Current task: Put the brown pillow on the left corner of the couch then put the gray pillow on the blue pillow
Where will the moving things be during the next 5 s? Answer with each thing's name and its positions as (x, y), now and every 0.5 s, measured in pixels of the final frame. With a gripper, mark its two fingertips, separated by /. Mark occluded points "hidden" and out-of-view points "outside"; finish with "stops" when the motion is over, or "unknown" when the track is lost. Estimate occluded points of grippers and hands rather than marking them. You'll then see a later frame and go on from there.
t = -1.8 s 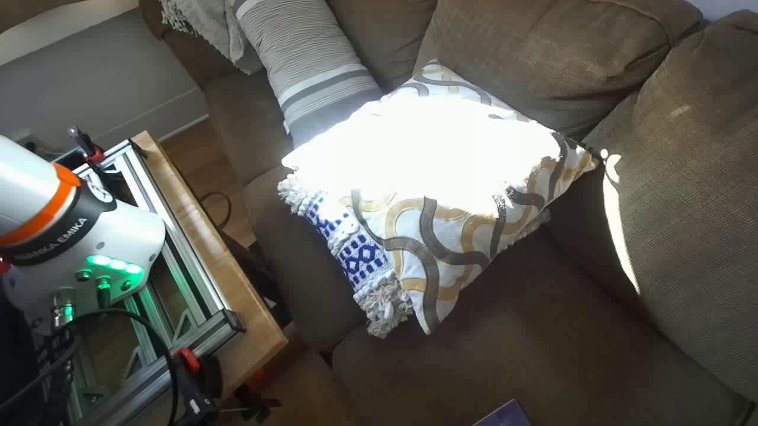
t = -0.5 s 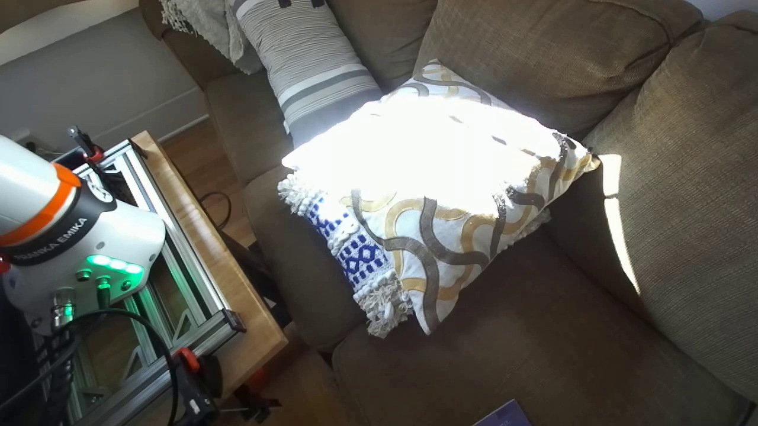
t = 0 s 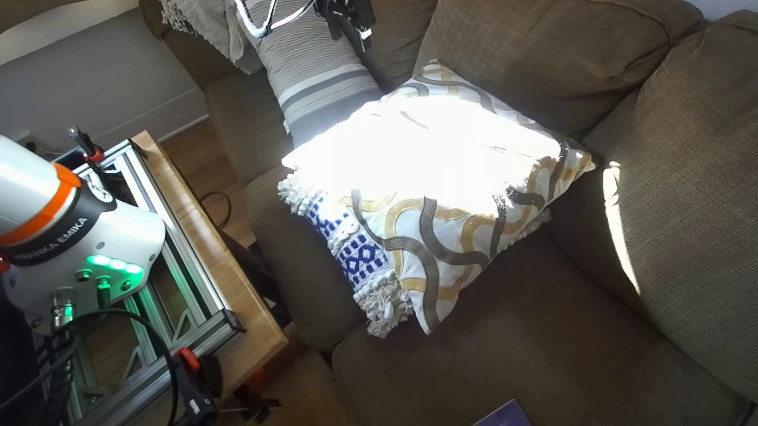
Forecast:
brown wavy-patterned pillow: (441, 183) (441, 184) (439, 185) (440, 185) (441, 185) (445, 182) (452, 177) (456, 174) (463, 181) (483, 175) (516, 186)
gripper: (367, 48)/(340, 39) (380, 104)/(357, 91) (384, 125)/(361, 111) (381, 144)/(362, 132) (379, 135)/(372, 130) (392, 114)/(392, 113) (418, 93)/(418, 93) (416, 90)/(416, 90) (440, 105)/(440, 105) (484, 115)/(484, 115) (528, 123)/(528, 123)

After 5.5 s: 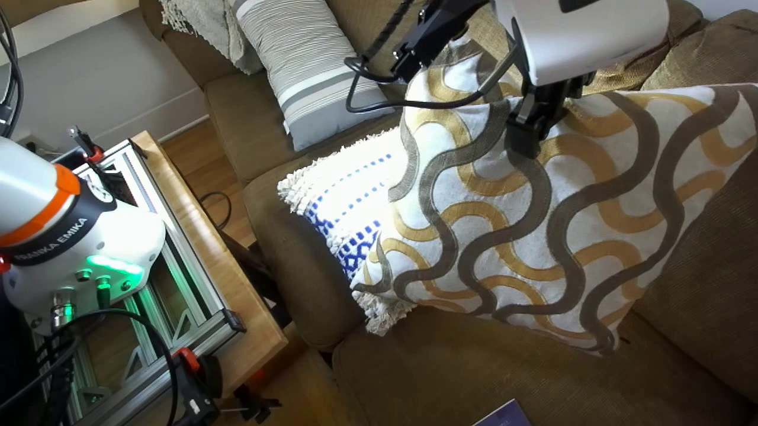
brown wavy-patterned pillow: (552, 198) (588, 222) (625, 246) (648, 266) (674, 284) (685, 291) (691, 294) (693, 299) (680, 306) (672, 308) (670, 305)
gripper: (558, 127)/(558, 127) (630, 171)/(630, 171) (698, 180)/(698, 180) (719, 196)/(719, 196) outside outside outside outside outside outside (606, 120)/(614, 63)

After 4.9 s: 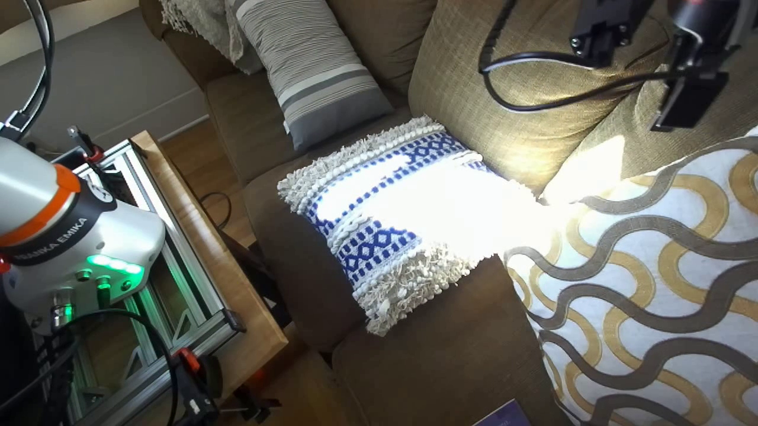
gripper: (657, 131)/(667, 69) (475, 102)/(481, 58) (380, 100)/(383, 66) (385, 99)/(388, 65) (360, 100)/(361, 69) (354, 111)/(356, 84) (360, 114)/(363, 88) (360, 113)/(363, 86) (369, 117)/(372, 92) (375, 117)/(379, 91) (380, 113)/(383, 87)

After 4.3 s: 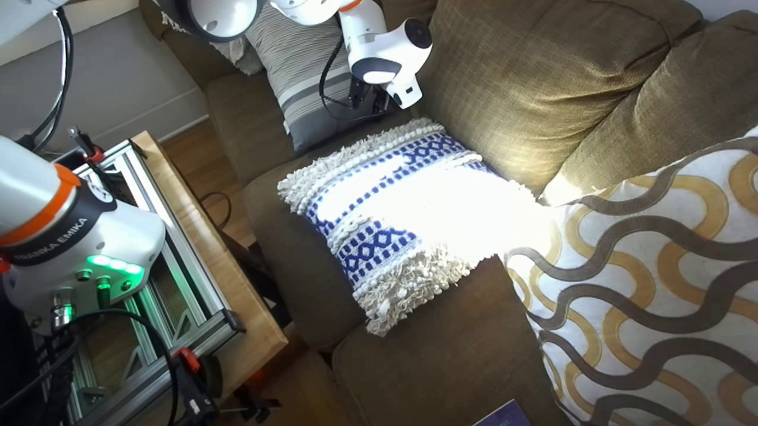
gray striped pillow: (306, 59) (306, 59) (306, 59) (306, 59) (306, 59) (307, 59) (312, 56) (320, 53) (328, 66) (333, 75) (336, 79)
gripper: (372, 118)/(375, 93) (380, 113)/(384, 88) (375, 114)/(380, 89) (364, 115)/(368, 91) (364, 110)/(366, 97) (366, 100)/(366, 100) (365, 89)/(365, 88) (373, 68)/(373, 68) (371, 51)/(371, 51) stops

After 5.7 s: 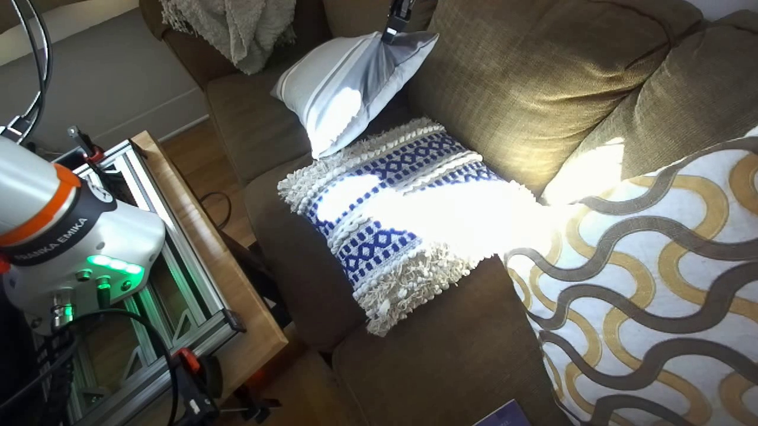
gray striped pillow: (348, 85) (374, 93) (411, 101) (426, 117) (441, 134) (437, 158) stops
gripper: (387, 42)/(387, 41) (419, 39)/(419, 39) (464, 39)/(464, 38) (474, 48)/(474, 48) (535, 100)/(535, 99) (563, 147)/(564, 136) (618, 143)/(625, 107) (639, 153)/(653, 110) (648, 179)/(672, 138) (668, 210)/(691, 171) (696, 219)/(705, 199)

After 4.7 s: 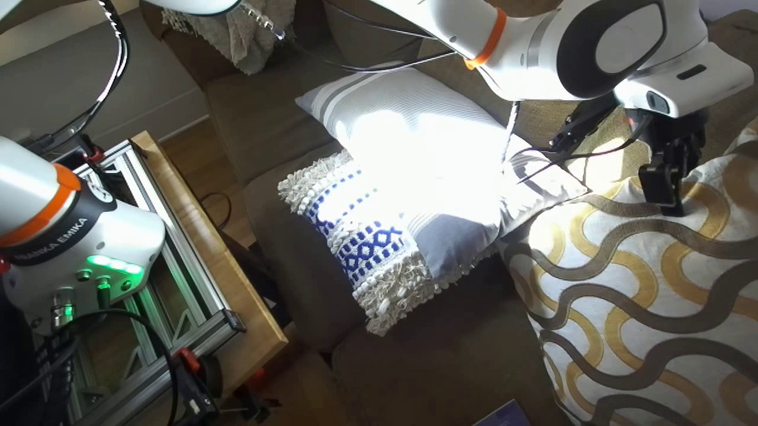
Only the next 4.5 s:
brown wavy-patterned pillow: (672, 308) (676, 317) (682, 331) (681, 335) (680, 338) (680, 325) (681, 311) (681, 305) (680, 313) (680, 321)
gripper: (674, 215)/(690, 184) (726, 224)/(730, 213) outside outside outside outside outside outside outside outside

